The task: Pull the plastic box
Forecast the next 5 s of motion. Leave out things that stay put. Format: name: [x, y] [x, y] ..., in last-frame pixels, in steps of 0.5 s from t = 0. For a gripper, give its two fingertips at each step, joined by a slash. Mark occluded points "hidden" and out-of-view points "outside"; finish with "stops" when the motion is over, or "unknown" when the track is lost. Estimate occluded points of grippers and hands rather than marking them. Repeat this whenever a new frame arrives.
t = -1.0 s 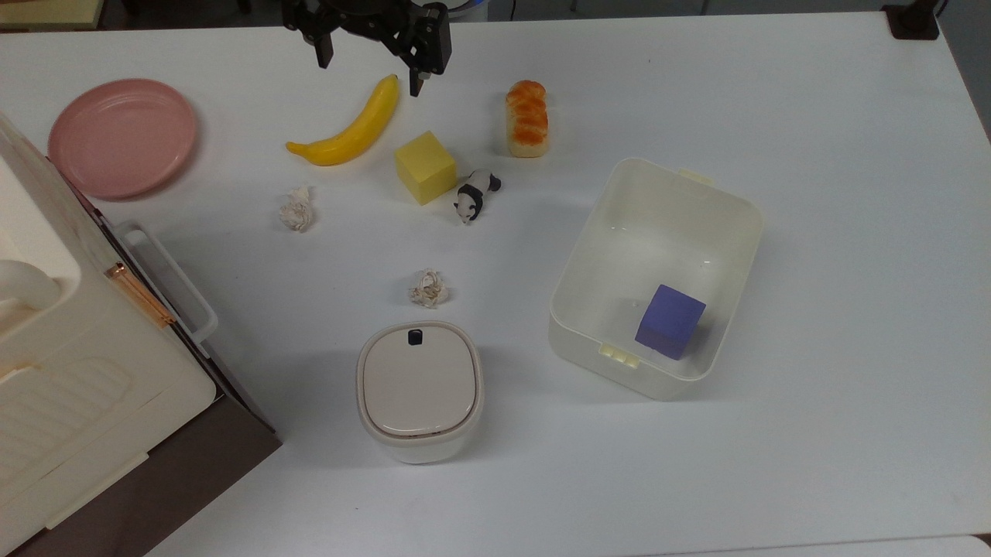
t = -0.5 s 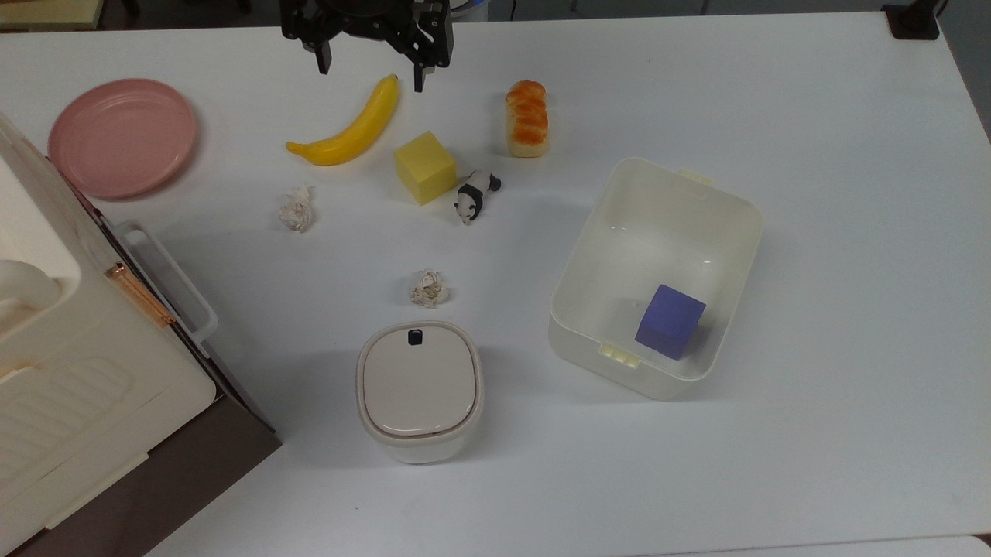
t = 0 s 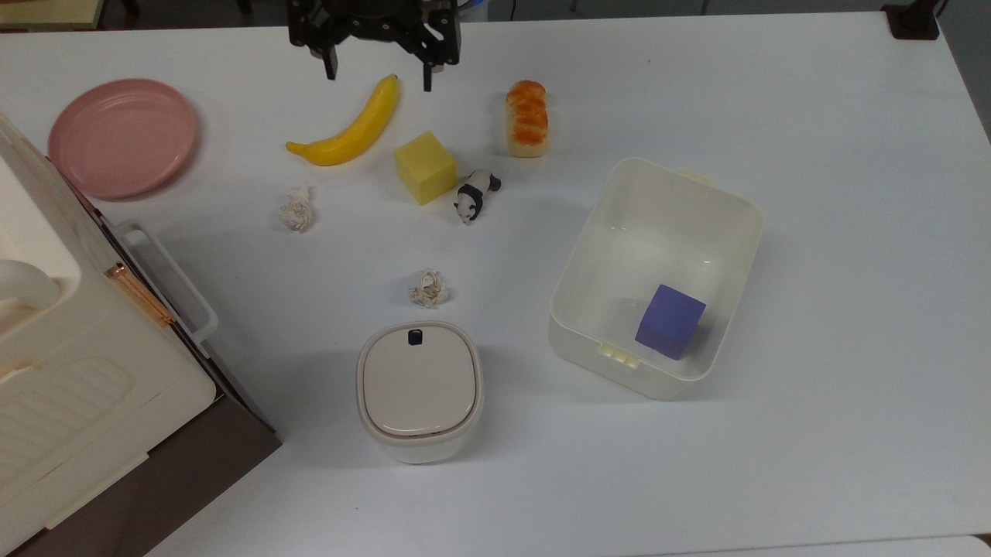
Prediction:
translucent white plastic box: [655, 278] [655, 278] [655, 278] [655, 278] [655, 278] [653, 278] [631, 273] [609, 262] [585, 252] [563, 242] [559, 240]
purple cube: [671, 322] [671, 322] [671, 322] [671, 322] [671, 322] [668, 321] [645, 316] [626, 306] [604, 295] [583, 286] [579, 283]
gripper: [338, 77]/[424, 87] [389, 100]/[465, 71] [490, 159]/[528, 105] [587, 223]/[621, 171] [595, 246]/[625, 193] [582, 261]/[611, 208] [552, 267]/[580, 216] [533, 259]/[562, 208] [504, 238]/[532, 188] [484, 235]/[513, 185] [456, 198]/[506, 161]

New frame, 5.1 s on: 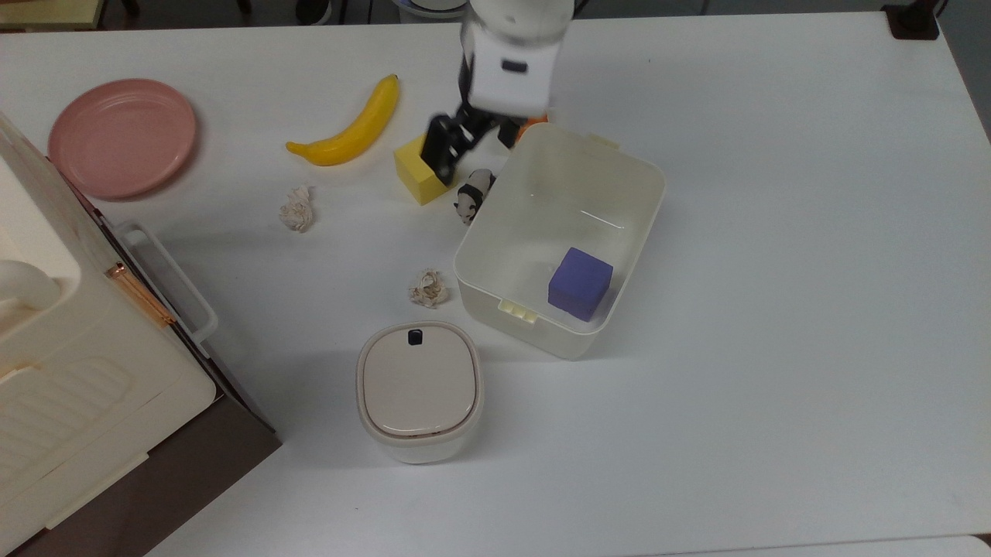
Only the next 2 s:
gripper: [444, 178]/[501, 146] [357, 57]/[442, 45] [327, 31]/[415, 44] stops

